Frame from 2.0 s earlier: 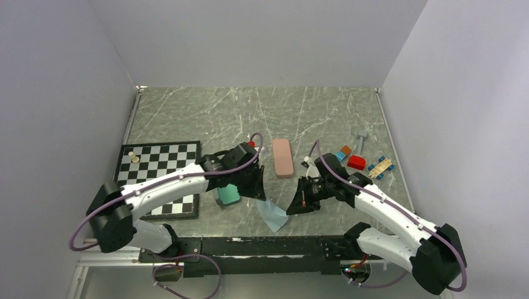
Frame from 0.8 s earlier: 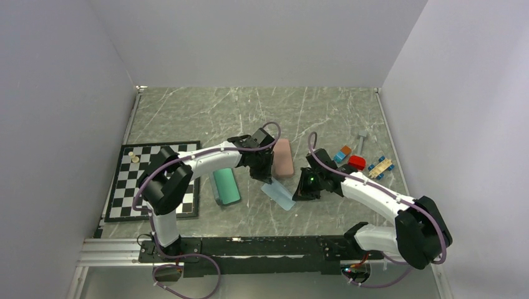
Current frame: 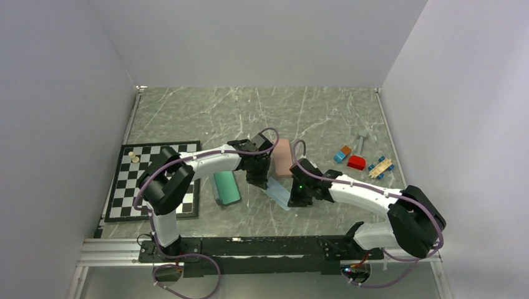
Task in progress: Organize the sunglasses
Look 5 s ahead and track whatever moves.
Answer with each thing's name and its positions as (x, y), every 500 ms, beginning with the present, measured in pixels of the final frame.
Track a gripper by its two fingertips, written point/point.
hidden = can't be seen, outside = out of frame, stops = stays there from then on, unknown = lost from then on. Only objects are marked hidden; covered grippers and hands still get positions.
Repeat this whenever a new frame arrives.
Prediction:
light blue cleaning cloth: (278, 193) (277, 193) (277, 194) (279, 194) (285, 196) (290, 198) (291, 199) (291, 200) (276, 197) (244, 188) (230, 183)
robot's left gripper: (265, 187)/(265, 187) (256, 186)/(267, 187) (252, 183)/(272, 186) (247, 181)/(268, 183) (250, 180)/(269, 182) (268, 187)/(280, 190) (275, 189)/(281, 191) (282, 193)/(283, 193) (269, 186)/(269, 186) (236, 174)/(236, 174) (223, 167)/(223, 167)
robot's right gripper: (289, 204)/(290, 204) (284, 199)/(295, 202) (286, 201)/(294, 204) (290, 203)/(291, 203) (303, 206)/(303, 206) (305, 205)/(305, 205) (304, 206)/(304, 206) (304, 207)/(305, 207) (288, 206)/(288, 206) (249, 191)/(249, 191) (236, 189)/(236, 189)

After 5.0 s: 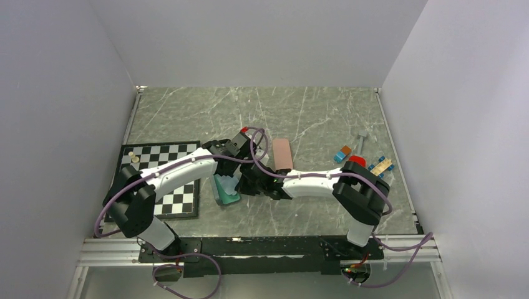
robot's left gripper: (223, 167)/(223, 167) (225, 166)/(225, 166) (224, 170)/(224, 170) (222, 170)/(222, 170) (219, 170)/(220, 170) (219, 167)/(223, 170) (217, 163)/(224, 167) (213, 151)/(234, 158) (225, 170)/(230, 171) (227, 186)/(227, 186) (231, 191)/(231, 191)
robot's right gripper: (236, 189)/(236, 189) (233, 191)/(233, 191) (232, 194)/(232, 194) (232, 195)/(232, 195) (231, 195)/(231, 195) (231, 195)/(231, 195) (229, 193)/(232, 194) (227, 183)/(237, 186) (259, 176)/(282, 181) (285, 175)/(308, 182) (289, 176)/(312, 184)

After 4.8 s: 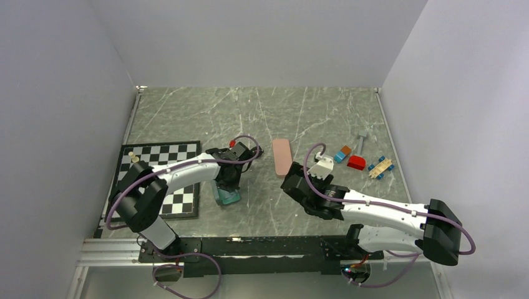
black sunglasses: (246, 154) (246, 154) (246, 154) (245, 153) (244, 153) (242, 153) (239, 154) (228, 174) (228, 181) stops
robot's left gripper: (230, 190)/(230, 190) (236, 190)/(236, 190) (224, 165)/(248, 168) (190, 182)/(211, 173) (196, 181)/(216, 172) (196, 182)/(216, 173) (194, 183)/(212, 172) (193, 185)/(210, 173) stops
robot's right gripper: (287, 176)/(310, 183) (293, 176)/(316, 185) (274, 163)/(296, 154) (246, 158)/(251, 141) (244, 165)/(247, 149) (241, 156)/(242, 155) (237, 154)/(238, 153) (223, 175)/(224, 175) (224, 180)/(225, 180) (220, 181)/(230, 180) (228, 171)/(236, 169)

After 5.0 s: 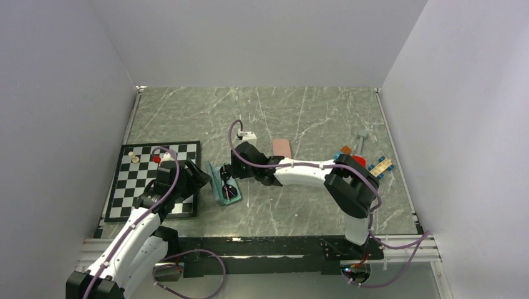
robot's right gripper: (230, 171)/(238, 169) (233, 172)/(237, 171) (228, 171)/(236, 169) (232, 170)/(241, 169) (225, 172)/(234, 169) (222, 180)/(229, 176) (227, 179)/(235, 177) (230, 174)/(248, 170) (217, 181)/(231, 173) (216, 178)/(234, 170) (217, 178)/(234, 169)

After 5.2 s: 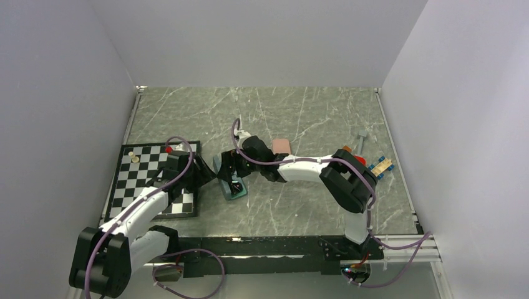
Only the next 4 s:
grey-blue glasses case with green lining: (231, 177) (231, 176) (234, 174) (237, 173) (242, 171) (254, 166) (262, 167) stops
robot's left gripper: (202, 183)/(216, 175) (206, 183)/(219, 175) (210, 181)/(222, 174) (217, 177)/(228, 170) (235, 163)/(241, 161) (248, 157)/(253, 156) (254, 161)/(259, 159) (192, 138)/(214, 124) (151, 164)/(174, 147)
robot's right gripper: (219, 176)/(236, 169) (222, 175)/(240, 170) (229, 176)/(239, 173) (233, 174)/(242, 173) (256, 171)/(266, 171) (266, 159)/(276, 160) (276, 151)/(290, 154) (313, 136)/(336, 145) (348, 137)/(372, 152)

